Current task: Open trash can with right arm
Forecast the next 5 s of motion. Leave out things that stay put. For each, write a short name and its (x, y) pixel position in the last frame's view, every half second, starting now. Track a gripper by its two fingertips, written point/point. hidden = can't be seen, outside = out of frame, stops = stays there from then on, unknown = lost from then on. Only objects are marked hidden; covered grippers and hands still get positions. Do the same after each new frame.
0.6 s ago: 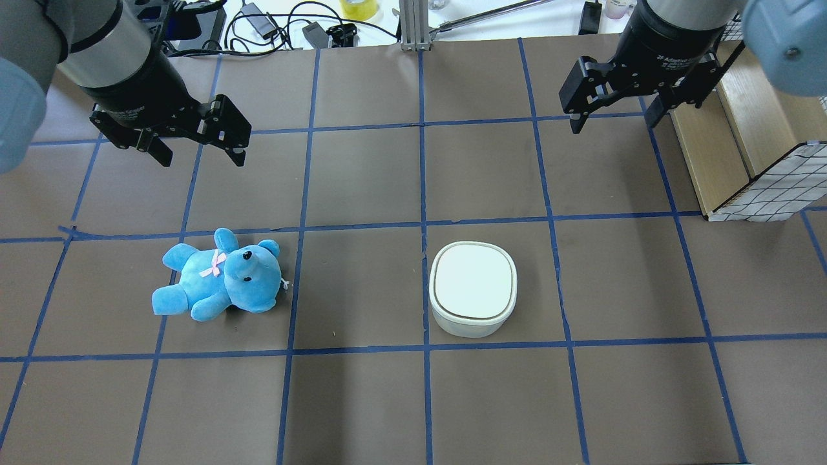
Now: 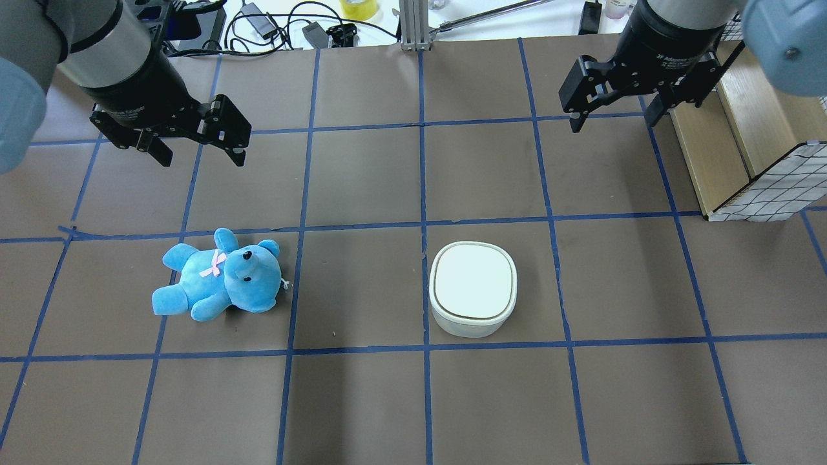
robot's right gripper: (577, 126)/(646, 121) (577, 126)/(646, 121) (577, 126)/(646, 121) (563, 122)/(634, 124) (510, 151)/(548, 155) (479, 206)/(479, 206) (483, 261)/(483, 261) (501, 277)/(501, 277) (505, 281)/(505, 281) (498, 279)/(498, 279) (498, 288)/(498, 288)

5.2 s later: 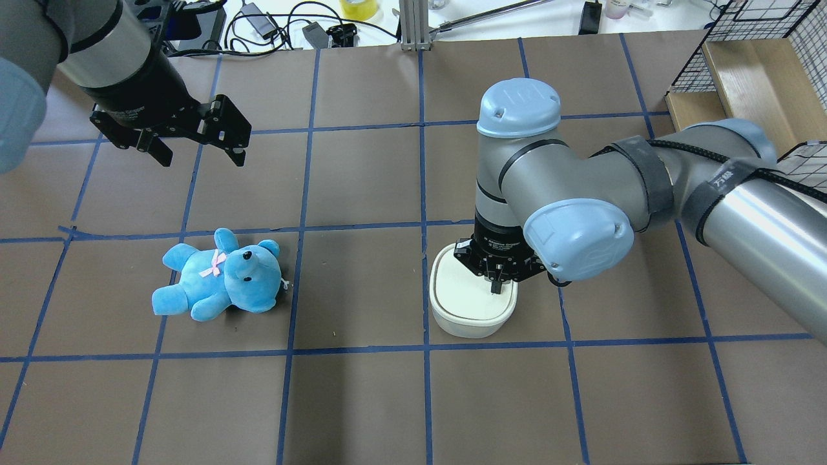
white trash can lid: (474, 280) (471, 274) (465, 271) (458, 269) stops
robot's right gripper: (498, 288)/(498, 288) (492, 273)/(492, 273) (497, 235)/(497, 235) (528, 186)/(538, 186) (562, 135)/(627, 131) (579, 121)/(650, 112) (586, 96)/(656, 91) (594, 107)/(666, 103) (602, 101)/(676, 97) (598, 107)/(671, 105) (587, 109)/(659, 108)

